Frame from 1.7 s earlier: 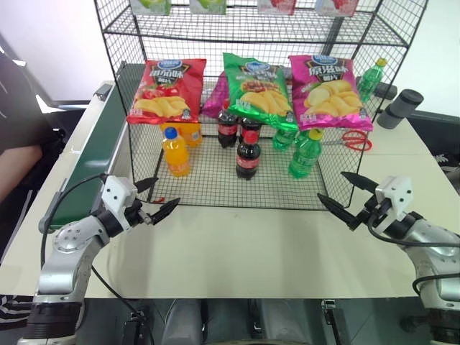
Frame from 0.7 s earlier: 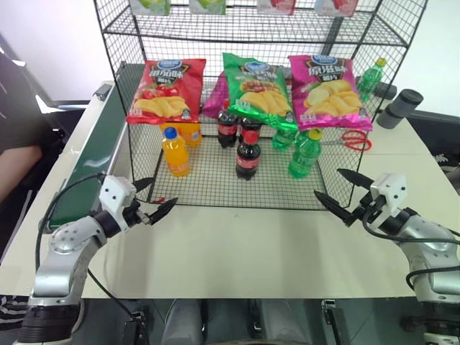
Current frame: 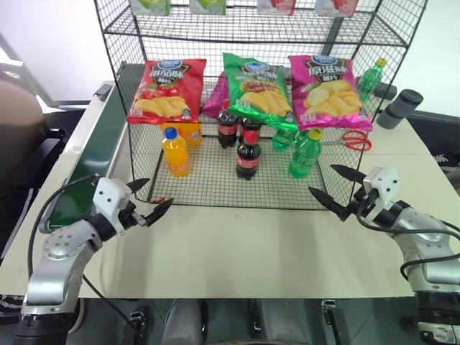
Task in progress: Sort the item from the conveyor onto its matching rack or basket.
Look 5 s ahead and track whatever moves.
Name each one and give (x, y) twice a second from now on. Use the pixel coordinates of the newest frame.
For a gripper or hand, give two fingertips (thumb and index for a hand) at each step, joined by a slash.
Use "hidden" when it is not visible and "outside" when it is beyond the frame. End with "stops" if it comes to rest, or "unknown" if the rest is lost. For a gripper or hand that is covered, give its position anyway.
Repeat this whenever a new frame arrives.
cola bottle with red cap: (248, 156) (237, 166) (226, 176) (185, 165) (145, 101) (117, 55) (112, 67) (106, 79) (100, 91) (91, 107) (82, 123)
left gripper: (150, 179)/(174, 198) (150, 179)/(174, 198) (150, 178)/(173, 198) (149, 177)/(174, 196) (147, 176)/(172, 194) (144, 176)/(170, 194) (105, 175)/(141, 184) (66, 174)/(111, 173) (42, 173)/(88, 167) (16, 185)/(87, 167) (0, 193)/(87, 169)
right gripper: (330, 165)/(308, 186) (328, 163)/(306, 184) (327, 161)/(304, 182) (325, 160)/(302, 181) (322, 157)/(300, 179) (321, 156)/(299, 178) (302, 158)/(282, 182) (283, 159)/(264, 185) (265, 160)/(248, 187) (263, 159)/(246, 186) (262, 158)/(244, 185)
human hand: outside outside outside (167, 142)/(186, 137) (128, 78)/(143, 74) (101, 34)/(112, 25) outside outside outside outside outside

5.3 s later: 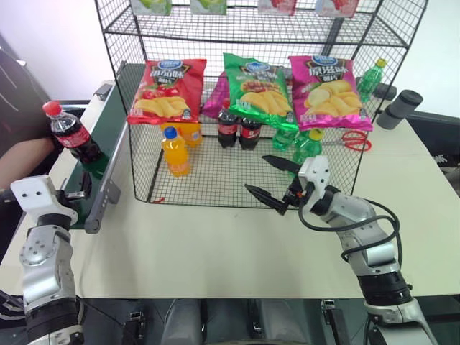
cola bottle with red cap: (75, 135) (62, 160) (53, 176) (62, 147) (141, 167) (220, 186) (234, 192) (238, 170) (245, 154) stops
left gripper: (0, 193)/(87, 170) (0, 195)/(88, 171) (25, 186)/(81, 175) (61, 157)/(103, 155) (146, 170)/(168, 184) (231, 183)/(233, 213) (246, 186)/(247, 221) (198, 173)/(214, 199) (167, 169)/(194, 189) (175, 170)/(200, 190) (174, 169)/(200, 188)
right gripper: (262, 157)/(244, 184) (261, 157)/(244, 185) (261, 157)/(244, 185) (259, 159)/(242, 187) (248, 167)/(232, 196) (237, 175)/(222, 205) (232, 179)/(220, 205) (242, 161)/(225, 176) (253, 147)/(231, 154) (251, 149)/(229, 155) (256, 147)/(233, 160)

